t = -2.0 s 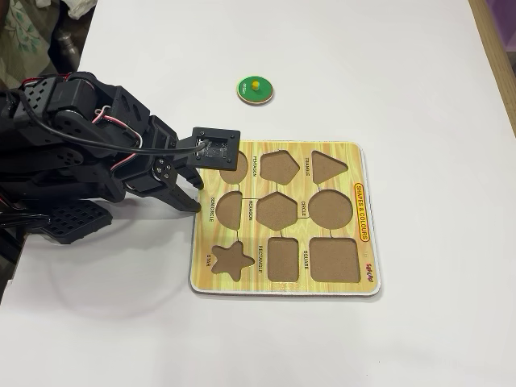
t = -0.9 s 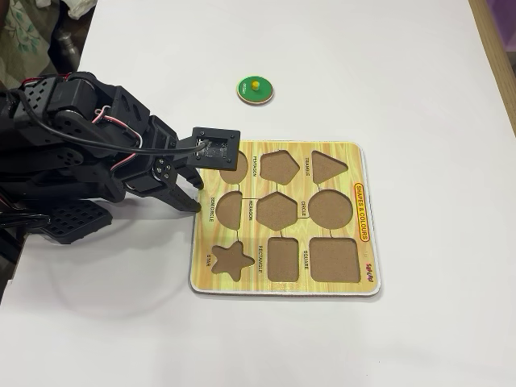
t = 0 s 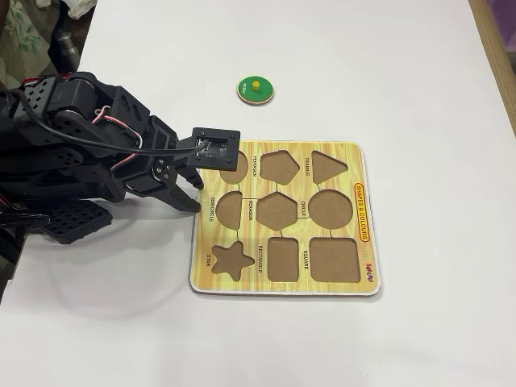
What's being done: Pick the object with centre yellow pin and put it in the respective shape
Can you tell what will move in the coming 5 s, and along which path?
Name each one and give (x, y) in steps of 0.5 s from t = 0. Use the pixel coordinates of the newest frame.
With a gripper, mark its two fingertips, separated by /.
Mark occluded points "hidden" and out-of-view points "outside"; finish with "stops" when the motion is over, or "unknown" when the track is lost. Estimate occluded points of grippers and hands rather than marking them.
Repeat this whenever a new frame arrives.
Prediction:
gripper: (199, 193)/(196, 210) (184, 185)/(181, 203) (175, 159)/(172, 177) (211, 113)/(216, 129) (237, 77)/(245, 90) (247, 70)/(257, 81) (245, 68)/(256, 78) (242, 79)/(252, 89) (244, 88)/(254, 98) (249, 92)/(258, 102) (260, 83)/(270, 93)

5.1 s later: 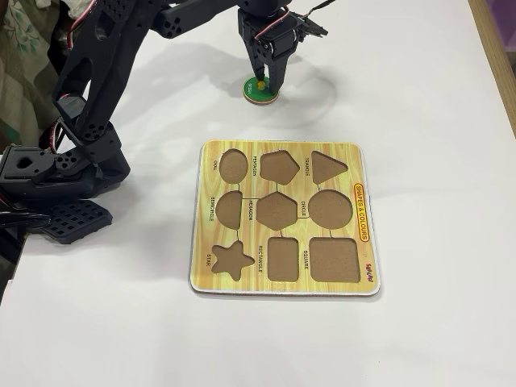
green circle piece with yellow pin: (260, 90) (260, 90) (260, 91) (274, 97) (292, 104) (309, 110) (325, 148) (330, 180) (318, 195) (317, 209) (330, 197)
gripper: (260, 83)/(270, 93) (256, 89)/(265, 99) (255, 90)/(261, 95) (254, 91)/(257, 94) (269, 88)/(271, 91) (306, 108)/(307, 111) (321, 145)/(322, 149) (326, 175)/(326, 180) (314, 188)/(314, 193) (314, 203)/(314, 208) (330, 187)/(330, 191)

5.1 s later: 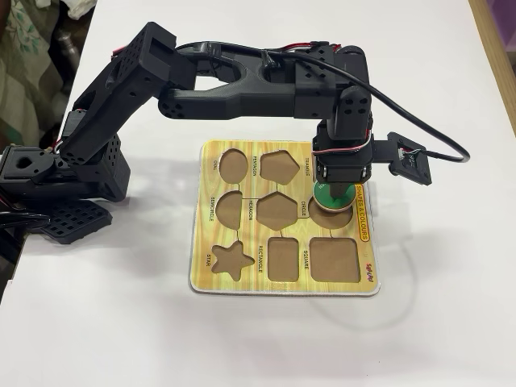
green circle piece with yellow pin: (334, 193) (334, 202) (335, 208) (335, 212) (335, 215) (338, 211) (343, 202) (339, 193) (331, 199) (331, 207) (331, 209)
gripper: (331, 186)/(331, 190) (332, 196)/(332, 200) (336, 199)/(336, 203) (338, 201)/(338, 206) (333, 209)/(333, 213) (339, 209)/(339, 213) (341, 193)/(341, 198) (334, 185)/(334, 189) (327, 189)/(327, 193) (328, 203)/(328, 207) (328, 205)/(328, 209)

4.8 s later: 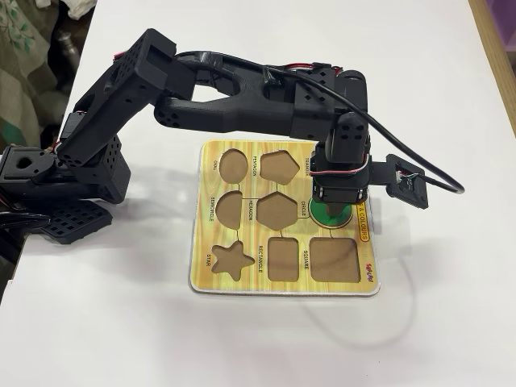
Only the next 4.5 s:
gripper: (328, 205)/(328, 209) (328, 205)/(327, 224) (351, 181)/(350, 201) (277, 166)/(274, 186) (224, 154)/(220, 174) (202, 150)/(197, 171) (198, 174)/(194, 194) (197, 181)/(193, 200) stops

